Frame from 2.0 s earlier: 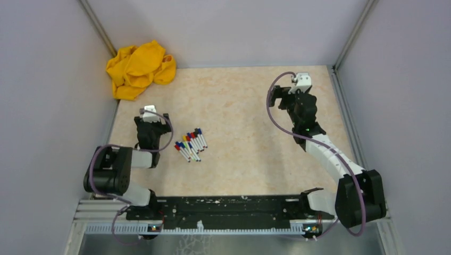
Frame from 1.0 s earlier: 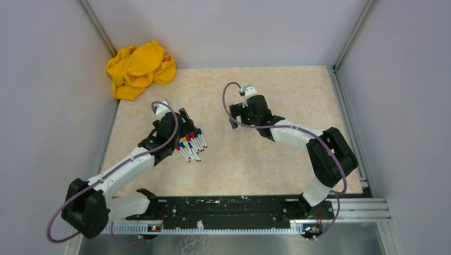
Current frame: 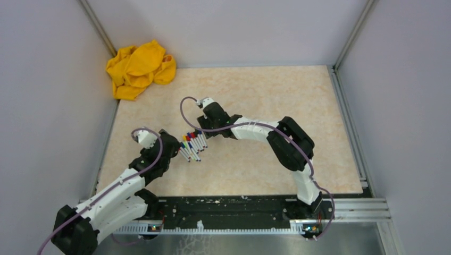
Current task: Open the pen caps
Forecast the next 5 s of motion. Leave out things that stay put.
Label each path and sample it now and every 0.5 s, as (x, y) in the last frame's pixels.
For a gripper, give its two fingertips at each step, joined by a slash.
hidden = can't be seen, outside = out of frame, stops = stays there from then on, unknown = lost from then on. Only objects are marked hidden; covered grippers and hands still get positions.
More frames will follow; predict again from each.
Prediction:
white marker with blue tip: (203, 139) (203, 139) (206, 138) (206, 138) (206, 138) (209, 139) (213, 142) stops
robot's left gripper: (163, 151)/(175, 139) (162, 151)/(173, 139) (162, 152)/(173, 140) (162, 153)/(174, 141) (162, 152)/(174, 140) (162, 151)/(174, 139) (178, 140)/(191, 128) (196, 134)/(203, 126) (201, 135)/(206, 129) (204, 130)/(205, 129) (208, 130)/(210, 129)
robot's right gripper: (205, 133)/(213, 128) (201, 139)/(208, 134) (203, 140)/(210, 135) (203, 137)/(210, 133) (205, 138)/(211, 134) (209, 137)/(209, 137) (212, 143)/(212, 143) (209, 145)/(209, 145) (209, 140)/(209, 140) stops

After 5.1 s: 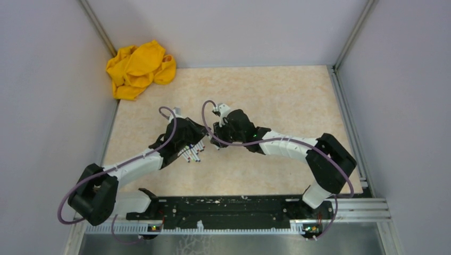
white marker with blue tip: (214, 141) (216, 141) (225, 144) (234, 135) (244, 126) (252, 119) (255, 120) (258, 120) hidden (259, 120) (259, 120)
blue pen cap: (208, 132) (210, 130) (197, 110) (193, 113) (189, 116) stops
robot's left gripper: (209, 130)/(210, 129) (211, 129)/(212, 128) (198, 107)/(199, 106) (189, 110)/(191, 109) (184, 117)/(187, 116) (180, 118)/(187, 115) (177, 114)/(187, 110) (173, 112)/(182, 107) (163, 125)/(176, 113) (155, 126)/(165, 110) (153, 129)/(162, 113)
robot's right gripper: (211, 141)/(212, 140) (211, 139)/(211, 139) (219, 143)/(220, 142) (236, 125)/(236, 125) (250, 120)/(251, 120) (251, 117)/(252, 117) (249, 117)/(255, 116) (248, 117)/(255, 115) (222, 124)/(230, 120) (202, 134)/(209, 129) (201, 138)/(208, 133)

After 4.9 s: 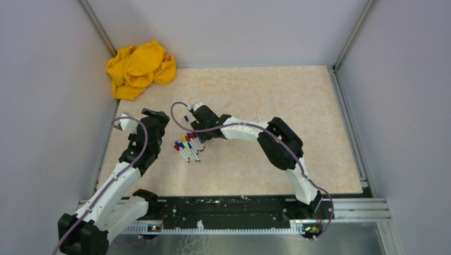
white marker with black tip: (200, 139) (200, 139) (203, 137) (206, 139) (205, 135) (207, 132) (208, 132) (209, 132) (212, 132) (225, 141) (240, 125)
black pen cap: hidden hidden hidden hidden (199, 127) (201, 124) (202, 123) (204, 122) (202, 119) (190, 108) hidden
robot's left gripper: (153, 129)/(162, 113) (153, 130)/(162, 114) (152, 131)/(161, 114) (160, 129)/(168, 113) (184, 124)/(193, 112) (197, 125)/(204, 117) (203, 122)/(205, 120) (205, 120)/(205, 120) (206, 120)/(207, 119) (190, 105)/(190, 104) (178, 121)/(180, 119)
robot's right gripper: (201, 138)/(209, 133) (199, 139)/(207, 134) (201, 139)/(206, 136) (206, 141)/(206, 140) (203, 135)/(204, 134) (206, 131)/(206, 131) (206, 131)/(207, 131) (205, 131)/(208, 130) (207, 130)/(207, 130) (221, 144)/(221, 143) (240, 124)/(240, 124)

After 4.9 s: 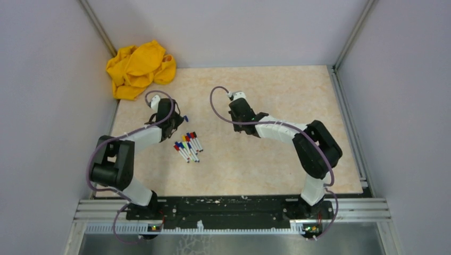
white marker with black tip: (238, 125) (249, 123) (252, 121) hidden (254, 121) stops
white marker with brown tip: (199, 142) (199, 142) (199, 142) (199, 142) (199, 142) (199, 142) (199, 142) (199, 142) (201, 141) (205, 141) (205, 133)
brown pen cap: (195, 134) (195, 134) (195, 134) (195, 134) (195, 134) (195, 134) hidden hidden hidden hidden (199, 125)
robot's left gripper: (179, 119)/(181, 117) (176, 124)/(180, 121) (173, 124)/(182, 117) (172, 120)/(181, 112) (167, 127)/(176, 116) (162, 135)/(170, 123) (161, 136)/(169, 124) (160, 136)/(168, 123) (160, 137)/(167, 124) (164, 136)/(172, 124) (183, 132)/(190, 122)
robot's right gripper: (238, 124)/(238, 124) (249, 123)/(249, 123) (253, 120)/(255, 119) (251, 120)/(257, 119) (221, 126)/(229, 122) (202, 135)/(208, 131) (198, 139)/(205, 134) (197, 142)/(203, 137) (199, 143)/(202, 141) (204, 143)/(205, 142) (206, 133)/(206, 133)

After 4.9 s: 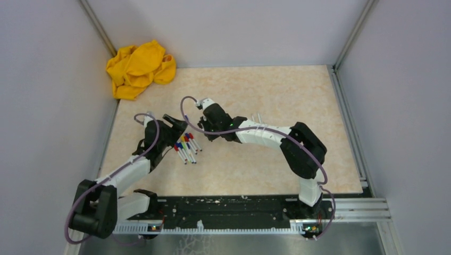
white marker with brown tip: (205, 132) (204, 135) (206, 134) (206, 134) (207, 133) (217, 138) (232, 133) (242, 124) (247, 123) hidden hidden
brown pen cap: (199, 125) (199, 127) (201, 125) (201, 125) (202, 125) (195, 115) hidden (178, 127) stops
robot's left gripper: (180, 133)/(187, 122) (195, 128)/(201, 120) (201, 125)/(202, 123) (203, 123)/(203, 123) (204, 123)/(205, 122) (196, 111)/(196, 111) (182, 112)/(183, 111) (174, 120)/(176, 117) (174, 124)/(176, 121) stops
robot's right gripper: (206, 134)/(206, 134) (203, 135)/(204, 135) (205, 133)/(205, 133) (204, 134)/(206, 132) (205, 132)/(205, 131) (215, 139)/(215, 139) (232, 128)/(232, 128) (240, 125)/(241, 125) (247, 120)/(247, 120) (250, 119)/(251, 119) (250, 119)/(253, 118)

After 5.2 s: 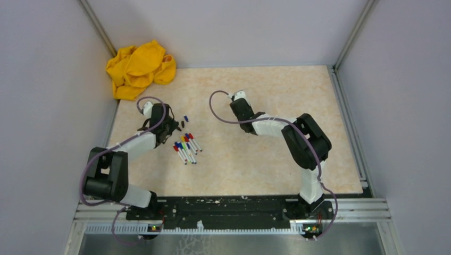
robot's left gripper: (173, 125)/(176, 122) (166, 129)/(174, 119) (160, 128)/(169, 113) (155, 130)/(163, 114) (154, 133)/(161, 117) stops
robot's right gripper: (247, 120)/(250, 118) (215, 127)/(221, 123) (200, 138)/(208, 131) (196, 145)/(203, 139) (196, 145)/(201, 140) (197, 145)/(203, 140) stops

